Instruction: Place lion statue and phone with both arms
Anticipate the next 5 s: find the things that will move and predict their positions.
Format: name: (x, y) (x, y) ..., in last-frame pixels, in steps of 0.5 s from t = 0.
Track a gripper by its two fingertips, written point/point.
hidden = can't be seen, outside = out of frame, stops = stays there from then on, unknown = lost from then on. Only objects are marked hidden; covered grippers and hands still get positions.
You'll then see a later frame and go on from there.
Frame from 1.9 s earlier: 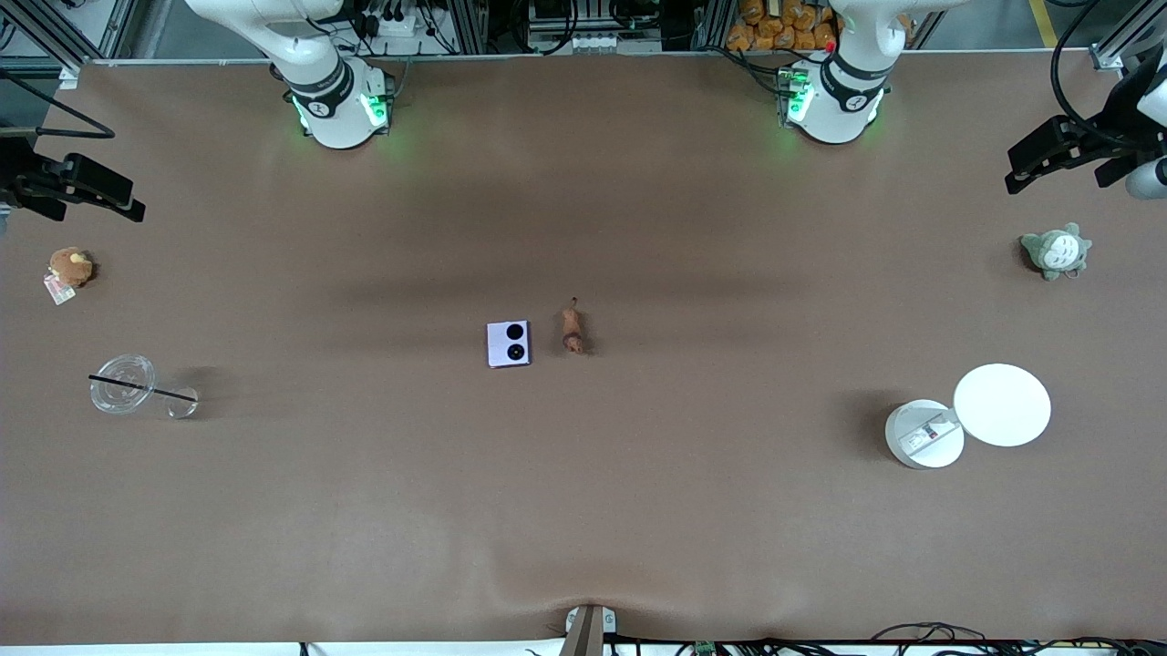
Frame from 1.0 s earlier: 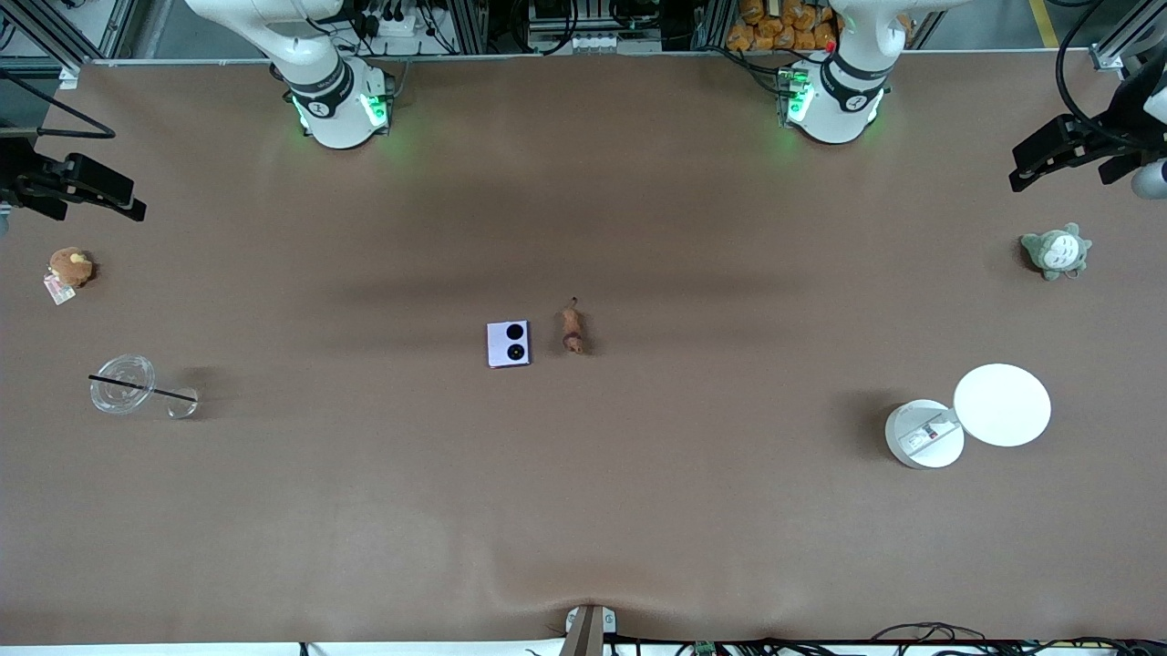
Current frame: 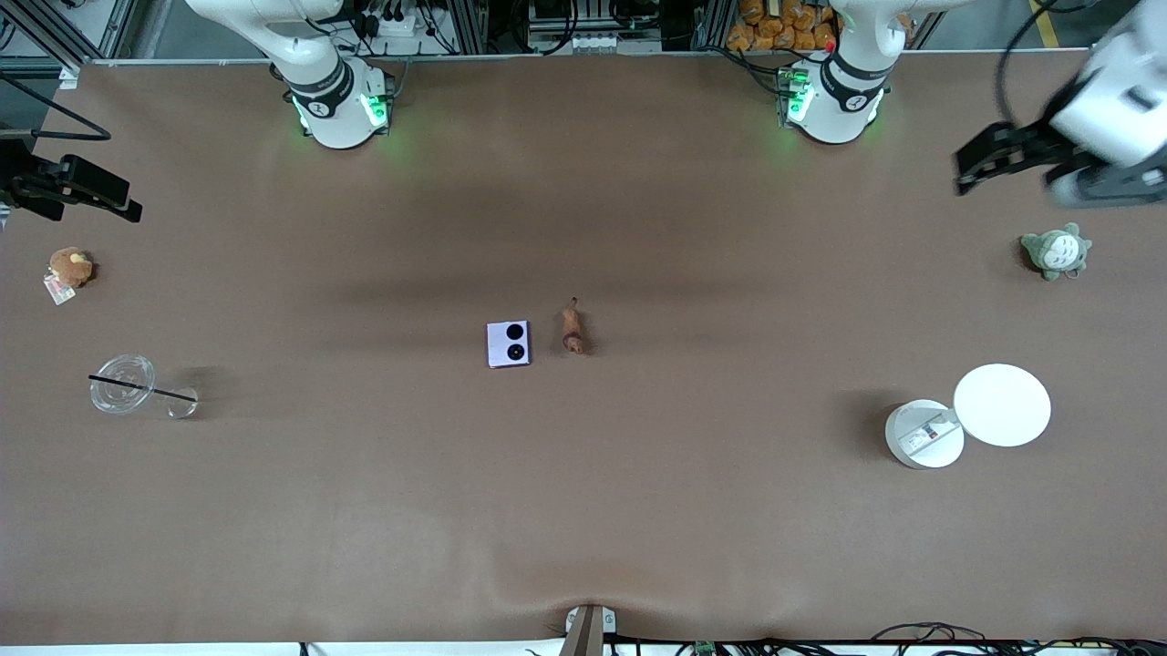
robot's left gripper: (964, 191)/(1046, 186) (798, 272)/(867, 262) (644, 315)/(702, 301) (575, 331)/(625, 317) (559, 340)/(599, 328) (570, 344)/(588, 339) (612, 365)/(631, 364) (707, 369)/(728, 372) (790, 374)/(810, 379) (828, 389)/(848, 394) (842, 398)/(862, 404)
robot's right gripper: (66, 214)/(138, 215) (67, 215)/(139, 216) (67, 215)/(139, 216) (71, 216)/(143, 216) (72, 215)/(144, 215) (73, 215)/(144, 215) (106, 218)/(177, 214) (205, 234)/(275, 220) (326, 288)/(389, 274) (412, 334)/(467, 320) (464, 360)/(512, 350)

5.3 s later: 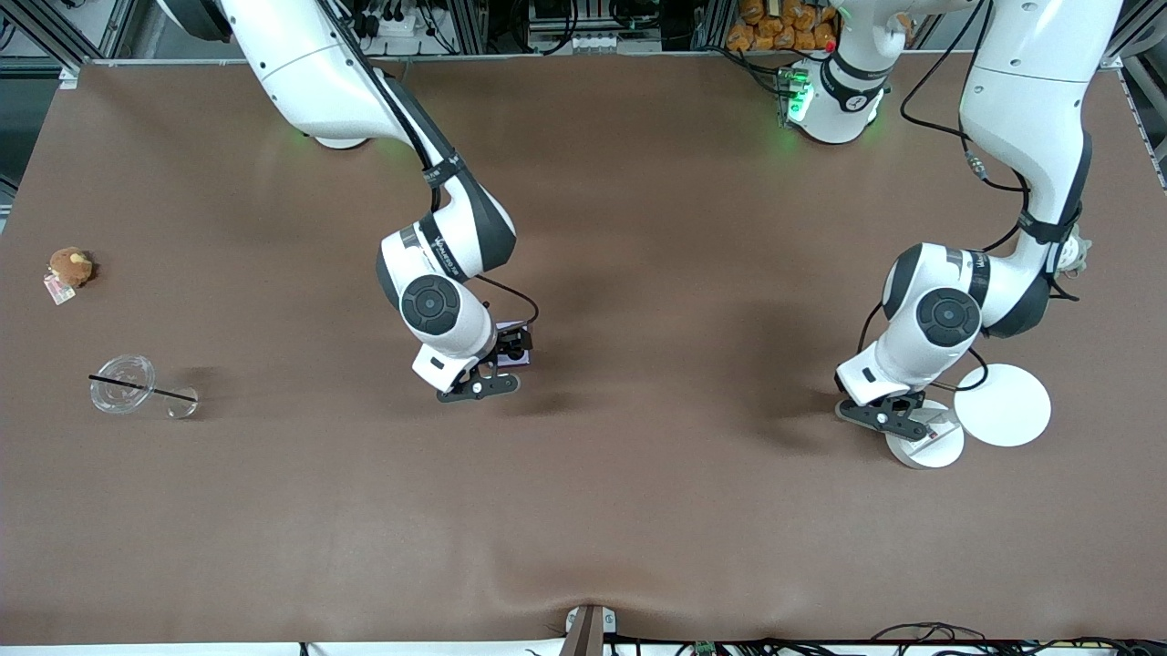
lavender flip phone: (509, 343) (509, 343) (509, 343) (509, 343) (507, 344) (461, 362) (375, 387) (323, 390) (273, 393) (252, 393) (250, 392)
robot's left gripper: (854, 401)/(874, 407) (853, 405)/(873, 411) (852, 409)/(872, 415) (852, 414)/(872, 419) (848, 423)/(873, 429) (829, 417)/(882, 432) (857, 356)/(919, 373) (945, 262)/(1025, 273) (1016, 203)/(1108, 207) (1062, 191)/(1150, 191) (1003, 184)/(1084, 178)
robot's right gripper: (468, 358)/(516, 349) (476, 353)/(523, 346) (483, 349)/(529, 342) (489, 348)/(534, 342) (488, 349)/(527, 343) (441, 368)/(483, 368) (351, 388)/(394, 394) (275, 384)/(318, 391) (227, 387)/(266, 392) stops

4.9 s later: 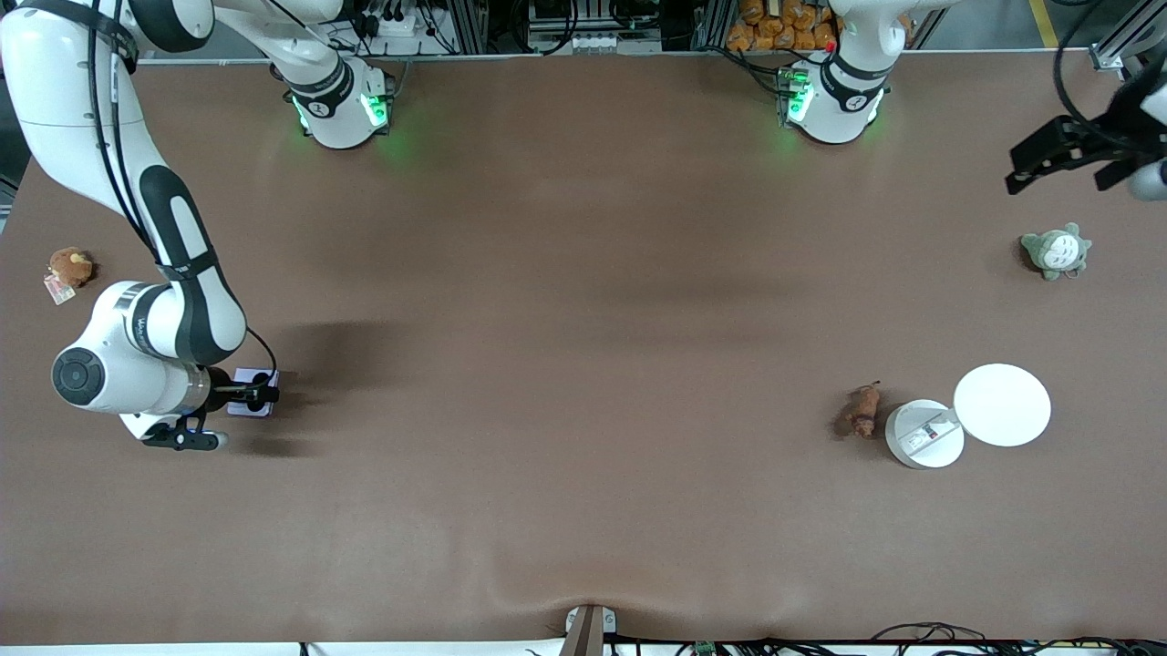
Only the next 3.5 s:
robot's left gripper: (1015, 190)/(1098, 185) (1003, 173)/(1084, 168) (991, 175)/(1072, 170) (983, 179)/(1063, 175) (981, 182)/(1061, 178) (986, 180)/(1066, 176) (994, 175)/(1076, 171) (998, 172)/(1080, 168)
robot's right gripper: (234, 393)/(273, 395) (227, 393)/(265, 396) (225, 394)/(268, 397) (226, 396)/(271, 399) (203, 399)/(252, 399) (155, 389)/(214, 385) (92, 316)/(161, 316) (57, 221)/(131, 221)

